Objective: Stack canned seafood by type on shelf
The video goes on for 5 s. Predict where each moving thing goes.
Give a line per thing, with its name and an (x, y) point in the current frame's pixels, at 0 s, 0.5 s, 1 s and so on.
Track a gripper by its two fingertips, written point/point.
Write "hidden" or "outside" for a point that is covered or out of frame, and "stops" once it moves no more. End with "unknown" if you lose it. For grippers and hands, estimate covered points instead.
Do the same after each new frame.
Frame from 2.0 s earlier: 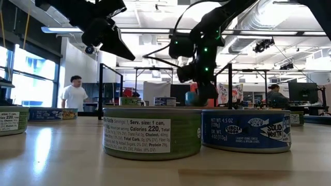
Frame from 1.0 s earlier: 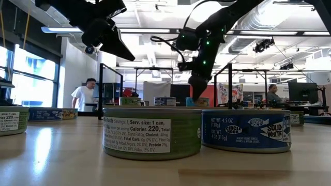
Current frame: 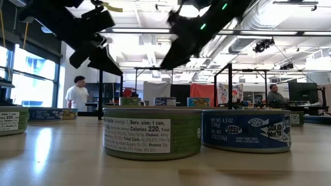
robot's left gripper: (121, 73)/(121, 73) (110, 46)/(110, 47) (105, 50)/(106, 50) (105, 49)/(105, 49) (104, 45)/(104, 45) (107, 42)/(107, 42) (107, 42)/(107, 42) (108, 40)/(108, 40) (109, 45)/(109, 45) (113, 61)/(113, 61) (114, 64)/(114, 64)
robot's right gripper: (162, 68)/(166, 69) (232, 69)/(233, 70) (228, 81)/(229, 81) (222, 73)/(223, 73) (223, 42)/(223, 42) (224, 23)/(222, 28) (294, 87)/(295, 86) (313, 106)/(313, 106) outside (313, 70)/(313, 70) (255, 97)/(255, 97)

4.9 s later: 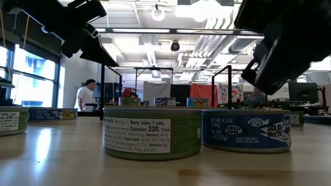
green tuna can: (2, 121) (2, 121) (2, 121) (14, 117) (26, 117) (32, 120) stops
robot's left gripper: (116, 65)/(116, 65) (101, 38)/(101, 38) (37, 71)/(37, 71) (34, 112)/(34, 112) (79, 85)/(79, 85) (115, 56)/(115, 56) (120, 55)/(120, 55) (120, 56)/(120, 56) (129, 62)/(129, 62) (143, 99)/(143, 99) (142, 79)/(142, 79)
robot's right gripper: (259, 84)/(259, 84) (195, 71)/(195, 71) (191, 79)/(191, 79) (190, 80)/(190, 80) (192, 80)/(192, 80) (272, 89)/(272, 89) (281, 111)/(281, 111) (195, 100)/(195, 100) (175, 100)/(175, 100) (187, 113)/(187, 113) (171, 95)/(171, 95)

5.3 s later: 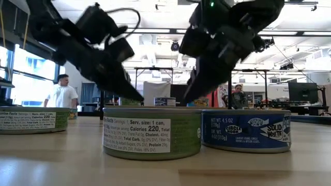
green tuna can: (32, 120) (32, 120) (32, 120) (39, 120) (42, 120) (42, 120) (42, 120) (42, 120) (38, 120) (33, 121) (28, 121)
green tuna can: hidden hidden hidden hidden (136, 95) hidden hidden hidden hidden hidden (133, 102)
robot's left gripper: (142, 102)/(142, 102) (131, 93)/(131, 93) (121, 100)/(117, 103) (125, 115)/(122, 118) (132, 90)/(132, 90) (140, 68)/(140, 68) (145, 79)/(145, 79) (134, 96)/(127, 102) (135, 112)/(131, 118) (130, 113)/(130, 114) (130, 90)/(130, 90)
robot's right gripper: (185, 103)/(185, 103) (168, 113)/(168, 113) (168, 112)/(168, 112) (167, 106)/(167, 106) (178, 78)/(178, 78) (177, 79)/(177, 79) (176, 78)/(176, 78) (175, 77)/(175, 77) (172, 74)/(172, 74) stops

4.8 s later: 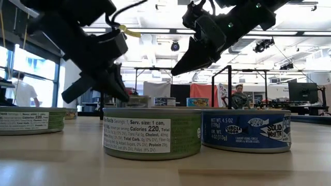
dark blue tuna can: (165, 102) (165, 102) (165, 102) (165, 102) (165, 102) (165, 102) (165, 102) (165, 102) (163, 101) (156, 96) (150, 95)
green tuna can: (133, 103) (133, 99) (132, 99) (131, 100) (130, 102) (127, 101) stops
robot's left gripper: (128, 98)/(128, 98) (132, 90)/(132, 90) (131, 96)/(131, 96) (130, 82)/(131, 86) (142, 91)/(142, 93) (137, 90)/(137, 90) (133, 51)/(133, 51) (104, 33)/(104, 33) (93, 33)/(93, 33) stops
robot's right gripper: (172, 74)/(172, 74) (172, 74)/(172, 74) (172, 74)/(172, 74) (172, 73)/(172, 73) (171, 72)/(171, 72) (171, 72)/(171, 72) (174, 78)/(174, 78) (161, 84)/(161, 84) (163, 100)/(163, 100) (157, 101)/(157, 101) (163, 89)/(163, 89)

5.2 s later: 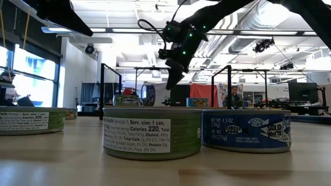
dark blue tuna can: (148, 95) (148, 95) (148, 95) (147, 95) (147, 95) (148, 95) (164, 95) (171, 98) (166, 102) stops
robot's right gripper: (168, 89)/(169, 89) (156, 92)/(161, 93) (144, 85)/(151, 86) (143, 89)/(151, 88) (143, 90)/(150, 90) (146, 91)/(150, 90) (166, 89)/(168, 86) (171, 94)/(172, 91) (164, 96)/(167, 93) (161, 94)/(165, 93) (164, 98)/(167, 98)

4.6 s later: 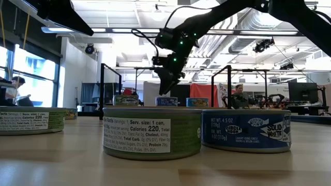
robot's left gripper: (94, 34)/(93, 33) (94, 34)/(93, 33) (94, 34)/(94, 34) (94, 34)/(93, 34) (95, 33)/(95, 33) (70, 57)/(71, 57) (76, 72)/(76, 72) (89, 85)/(89, 85) (99, 92)/(99, 92) (114, 105)/(114, 105) (118, 97)/(118, 97)
robot's right gripper: (161, 94)/(165, 93) (164, 99)/(166, 99) (160, 97)/(163, 97) (134, 81)/(136, 81) (146, 78)/(146, 78) (162, 42)/(162, 43) (189, 18)/(189, 18) (189, 13)/(189, 13) (188, 13)/(188, 13) (188, 15)/(188, 15) (188, 16)/(188, 16)

